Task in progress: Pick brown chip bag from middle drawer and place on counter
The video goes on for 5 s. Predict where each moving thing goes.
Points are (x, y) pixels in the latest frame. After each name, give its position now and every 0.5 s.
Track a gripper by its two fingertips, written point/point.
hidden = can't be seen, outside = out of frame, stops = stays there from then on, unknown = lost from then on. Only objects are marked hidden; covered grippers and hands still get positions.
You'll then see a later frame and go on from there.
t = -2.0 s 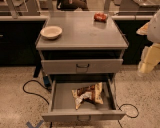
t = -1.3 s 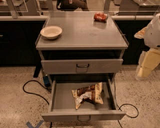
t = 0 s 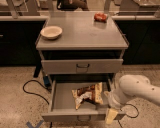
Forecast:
robot gripper: (107, 124)/(104, 93) (104, 125)/(102, 94) (101, 121)/(99, 91) (97, 116)/(96, 86) (94, 112)/(93, 83) (91, 104)/(92, 79) (89, 104)/(90, 80) (86, 106)/(88, 83) (85, 106)/(88, 85) (85, 106)/(87, 87) (84, 106)/(86, 88)

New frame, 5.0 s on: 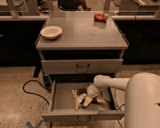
brown chip bag: (88, 96) (88, 97) (88, 97) (89, 97) (91, 97) (95, 87) (100, 75) (99, 75) (98, 74) (103, 54) (107, 32)
robot gripper: (84, 106)/(86, 88) (84, 103)/(86, 91) (84, 101)/(86, 92) (85, 100)/(87, 92) (86, 98)/(88, 92) (90, 89)/(91, 83) (94, 78)/(95, 72) (92, 77)/(94, 72) (92, 76)/(93, 71) (96, 56)/(97, 51) (98, 35)/(99, 30)

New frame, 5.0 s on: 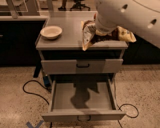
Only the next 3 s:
brown chip bag: (107, 32) (98, 24) (91, 18) (89, 25) (87, 32) stops
robot gripper: (98, 35)/(99, 30) (91, 25)/(93, 21) (86, 21)/(87, 16) (84, 28)/(86, 22) (84, 35)/(85, 29) stops

